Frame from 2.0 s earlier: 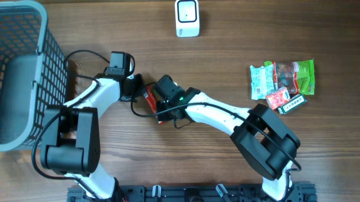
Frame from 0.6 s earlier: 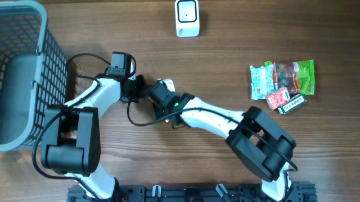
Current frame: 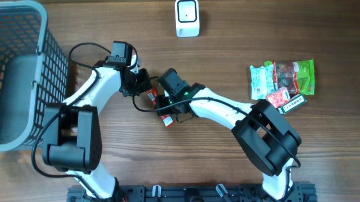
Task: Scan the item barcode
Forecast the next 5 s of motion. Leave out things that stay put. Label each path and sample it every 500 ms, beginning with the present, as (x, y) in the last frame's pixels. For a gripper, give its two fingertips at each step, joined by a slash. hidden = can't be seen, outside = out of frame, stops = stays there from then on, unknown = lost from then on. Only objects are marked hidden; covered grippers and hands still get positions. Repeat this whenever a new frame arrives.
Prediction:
red stick packet: (160, 108) (162, 109) (162, 108) (177, 64) (191, 20) (198, 13) (202, 16) (200, 21) (199, 18) (238, 48) (277, 77)
robot's left gripper: (148, 88)/(152, 87) (154, 95)/(155, 94) (151, 94)/(154, 93) (102, 84)/(123, 70) stops
robot's right gripper: (156, 108)/(168, 107) (163, 114)/(171, 114) (168, 118)/(168, 118) (189, 104)/(189, 103) (212, 46)/(212, 45) (213, 5)/(213, 4) (210, 20)/(210, 20) (207, 32)/(207, 32) (227, 39)/(227, 39) (278, 89)/(292, 89) (268, 51)/(297, 53)

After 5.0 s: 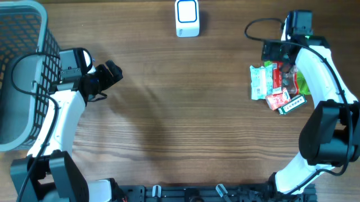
robot's left gripper: (100, 85)/(120, 70) (100, 85)/(120, 70) (100, 85)/(121, 70) (100, 85)/(121, 70) (100, 85)/(121, 70) (100, 85)/(121, 70) (100, 85)/(120, 70) (71, 69)/(99, 58) (75, 130)/(106, 126) (62, 102)/(97, 109) (90, 107)/(116, 102)
robot's right gripper: (268, 51)/(297, 53) (273, 37)/(302, 40) (330, 23)/outside (318, 110)/outside (269, 102)/(307, 96) (255, 105)/(285, 102) stops

